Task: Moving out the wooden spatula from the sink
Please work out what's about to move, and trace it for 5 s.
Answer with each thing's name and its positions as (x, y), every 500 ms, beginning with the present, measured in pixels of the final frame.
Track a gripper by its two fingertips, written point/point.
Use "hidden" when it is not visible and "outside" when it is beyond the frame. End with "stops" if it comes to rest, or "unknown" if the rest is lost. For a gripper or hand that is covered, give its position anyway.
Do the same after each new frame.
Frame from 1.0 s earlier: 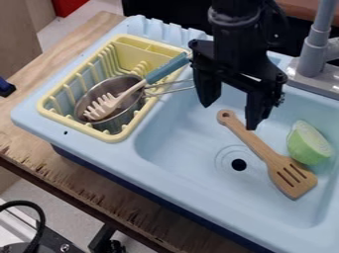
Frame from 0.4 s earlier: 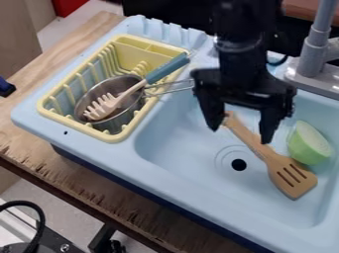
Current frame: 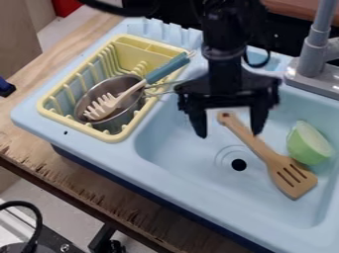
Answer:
wooden slotted spatula: (272, 158) (272, 158) (272, 158) (272, 158) (272, 158) (270, 160) (261, 168) (253, 189) (242, 189) (242, 179) (246, 172)
black robot gripper: (203, 137)/(256, 135) (213, 140)/(258, 125) (221, 143)/(261, 126) (223, 147)/(260, 129) (225, 151)/(259, 133) (218, 156)/(253, 140) (199, 171)/(238, 153) (208, 171)/(230, 160) (203, 168)/(220, 159) (202, 152)/(220, 143) (207, 139)/(226, 130)

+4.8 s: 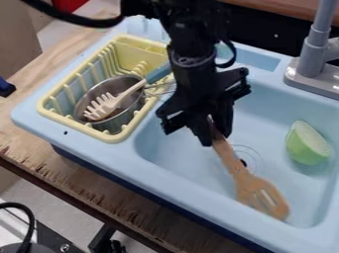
wooden slotted spatula: (247, 177) (245, 165) (232, 148) (203, 123) (174, 99) (142, 95) (133, 96) (139, 93) (142, 91) (127, 100) (119, 105)
black robot gripper: (207, 146)/(226, 137) (206, 129)/(226, 120) (193, 110)/(214, 100) (163, 88)/(182, 78) (132, 67)/(150, 56) (104, 69)/(121, 59) (98, 78)/(114, 68) (113, 84)/(128, 76) (119, 85)/(137, 76) (106, 80)/(140, 65) (99, 78)/(141, 59)

